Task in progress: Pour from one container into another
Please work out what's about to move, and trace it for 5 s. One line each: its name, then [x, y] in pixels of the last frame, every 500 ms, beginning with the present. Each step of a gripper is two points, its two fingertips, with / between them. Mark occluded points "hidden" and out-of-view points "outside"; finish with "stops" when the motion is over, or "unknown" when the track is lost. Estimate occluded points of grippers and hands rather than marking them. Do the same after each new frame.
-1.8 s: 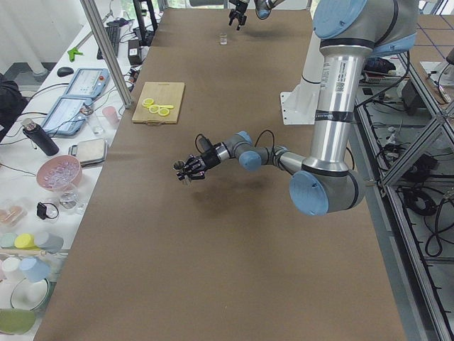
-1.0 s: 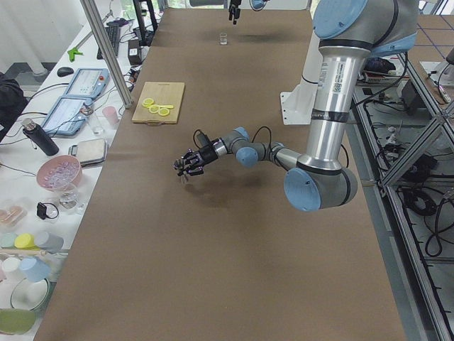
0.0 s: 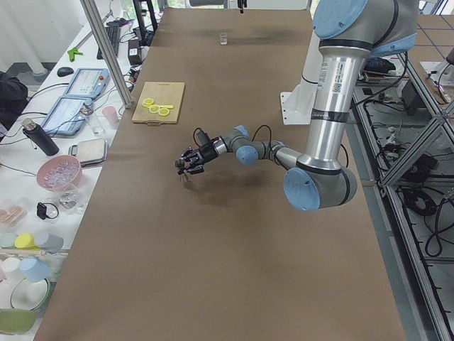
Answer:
robot's left gripper: [178, 173]/[175, 167] [179, 174]/[175, 166] [180, 175]/[175, 165] [183, 173]/[177, 159] [185, 168]/[179, 154] [193, 160]/[187, 146] [205, 157]/[201, 144] [209, 149]/[209, 138] [212, 140]/[217, 130] [211, 132]/[219, 124] [202, 129]/[215, 123]
robot's right gripper: [243, 14]/[247, 9] [243, 9]/[247, 2] stops

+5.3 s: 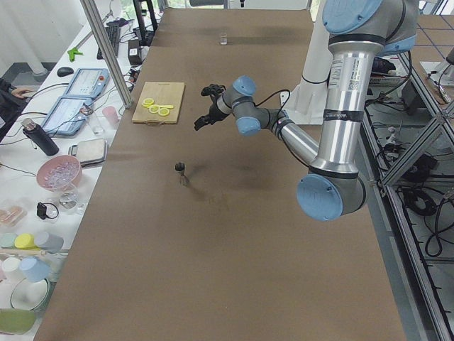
robot's left gripper: [197, 129]/[211, 124] [185, 136]/[202, 130] [174, 158]/[193, 149] [188, 186]/[205, 171] [200, 202]/[215, 184] [204, 219]/[215, 196] [216, 239]/[222, 214] [230, 262]/[236, 236] [236, 272]/[240, 244] [229, 266]/[230, 237] [225, 265]/[227, 237]

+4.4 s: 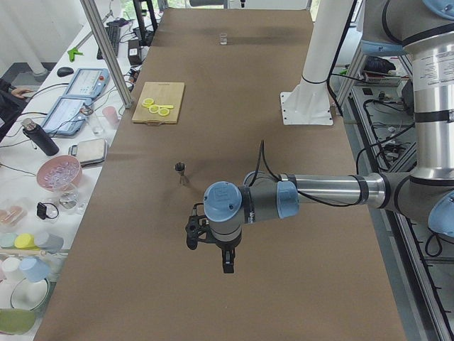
robot's left gripper: [230, 266]/[230, 238] [226, 265]/[227, 237] [224, 264]/[226, 236] [222, 263]/[225, 235] stops

